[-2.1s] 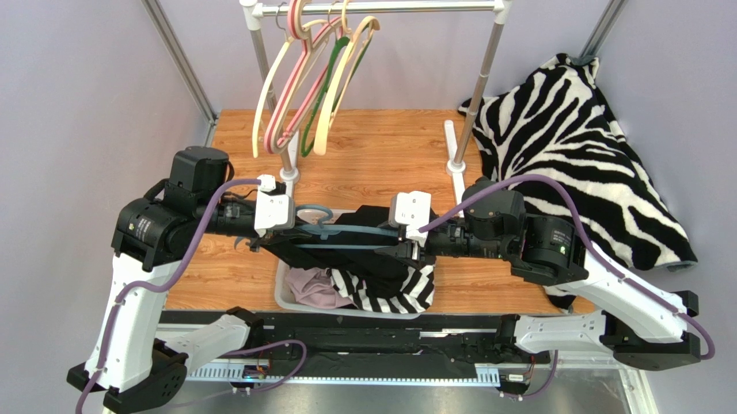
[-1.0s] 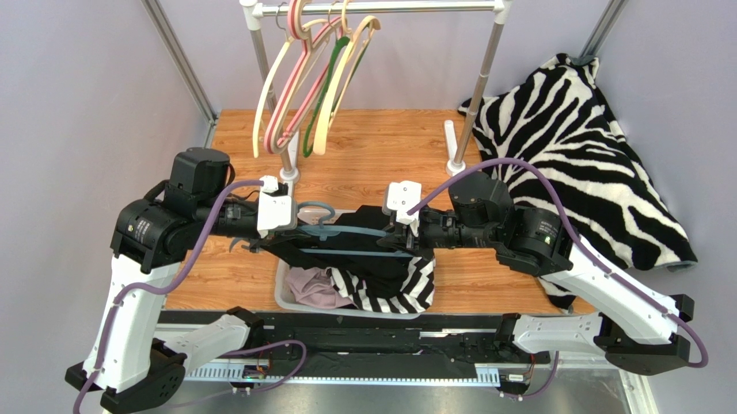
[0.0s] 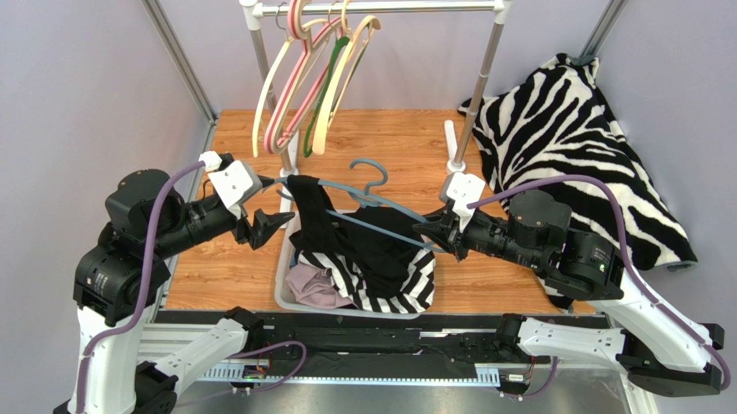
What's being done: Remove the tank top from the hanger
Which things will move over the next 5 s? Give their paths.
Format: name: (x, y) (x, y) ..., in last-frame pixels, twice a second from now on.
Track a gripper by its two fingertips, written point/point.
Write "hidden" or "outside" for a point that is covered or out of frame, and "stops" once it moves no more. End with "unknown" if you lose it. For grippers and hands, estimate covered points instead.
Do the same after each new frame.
blue-gray hanger: (360, 209) (360, 208) (359, 208) (369, 208) (386, 208) (417, 206) (447, 185) (444, 151) (441, 122) (429, 80) (434, 58)
black-and-white striped garment: (372, 279) (372, 279) (372, 279) (372, 277) (372, 276) (373, 276) (382, 278) stops
robot's left gripper: (276, 181)/(296, 212) (299, 187)/(310, 202) (313, 193)/(313, 193) (301, 182)/(301, 182) (297, 173)/(297, 173) (292, 176)/(292, 176) (329, 231)/(329, 231) (344, 233)/(347, 256) (338, 245)/(344, 273) (336, 255)/(342, 283) (336, 252)/(343, 282)
robot's right gripper: (415, 224)/(417, 221) (411, 222)/(413, 220) (409, 224)/(411, 221) (418, 223)/(419, 221) (438, 228)/(439, 225) (483, 232)/(485, 229) (511, 213)/(513, 211) (474, 177)/(476, 175) (471, 147)/(474, 146) (457, 102)/(460, 101) (456, 76)/(459, 76)

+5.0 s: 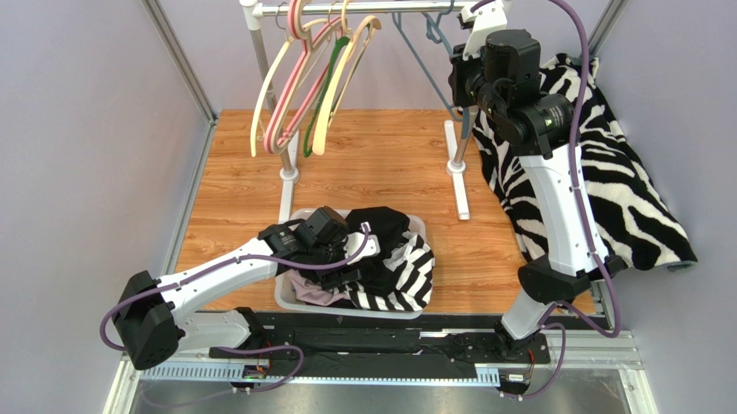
black tank top: (357, 243) (359, 240) (365, 236) (368, 233) (371, 235) (370, 236) (369, 242) stops
white plastic bin: (352, 263) (354, 260) (359, 253) (362, 248) stops
black-and-white striped garment: (386, 274) (389, 270) (393, 265) (395, 260) (393, 261) (392, 262) (391, 262) (386, 256) (389, 251) stops
robot's left gripper: (336, 252)/(343, 282) (338, 249)/(346, 280) (344, 242)/(352, 273) (336, 235)/(345, 267) (319, 229)/(328, 265) (308, 218)/(322, 250) (308, 213)/(323, 245) (310, 209)/(326, 241) (309, 209)/(325, 242) (287, 201)/(308, 232) (237, 200)/(268, 223)
robot's right gripper: (457, 78)/(459, 77) (442, 85)/(445, 84) (432, 116)/(468, 107) (462, 172)/(493, 164) (422, 219)/(447, 216) (381, 207)/(399, 204) (382, 239)/(384, 238) (381, 262)/(391, 258) (382, 258)/(406, 249) (389, 235)/(422, 218) (441, 228)/(481, 219)

